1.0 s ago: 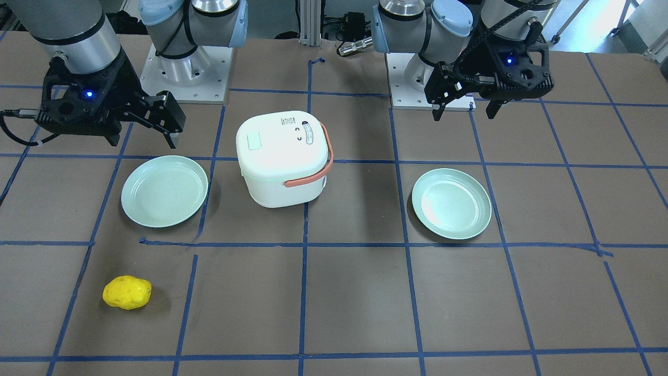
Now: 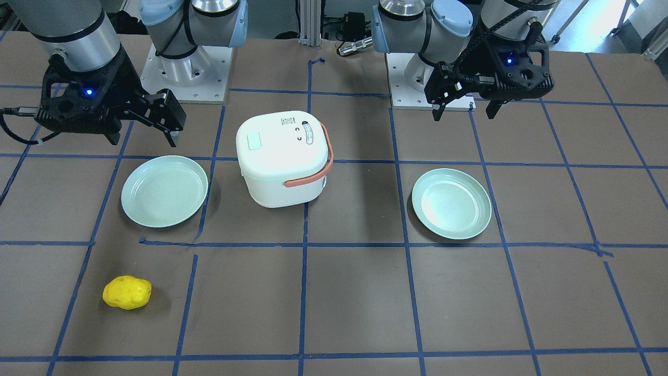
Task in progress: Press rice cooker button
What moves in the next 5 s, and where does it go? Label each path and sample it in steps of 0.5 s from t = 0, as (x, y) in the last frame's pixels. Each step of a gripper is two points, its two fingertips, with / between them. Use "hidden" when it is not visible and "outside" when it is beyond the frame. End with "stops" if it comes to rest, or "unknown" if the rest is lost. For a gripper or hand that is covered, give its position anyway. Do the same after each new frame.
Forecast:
robot's right gripper: (172, 144)/(118, 141) (172, 143)/(118, 140) (174, 142)/(120, 140) (185, 140)/(149, 139) (210, 128)/(207, 128) (235, 118)/(235, 118) (244, 119)/(244, 119) (248, 129)/(248, 129) (250, 135)/(250, 135) stops

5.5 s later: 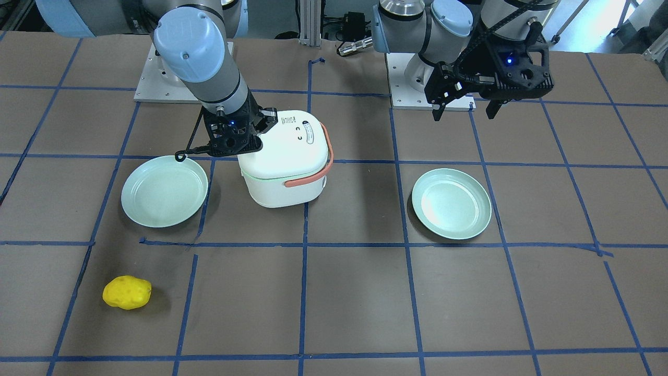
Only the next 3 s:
robot's right gripper: (254, 138)/(254, 138) (250, 123)/(249, 123) (251, 107)/(207, 111) (198, 123)/(140, 121) (154, 132)/(95, 128) (145, 133)/(87, 129) (145, 134)/(87, 130)

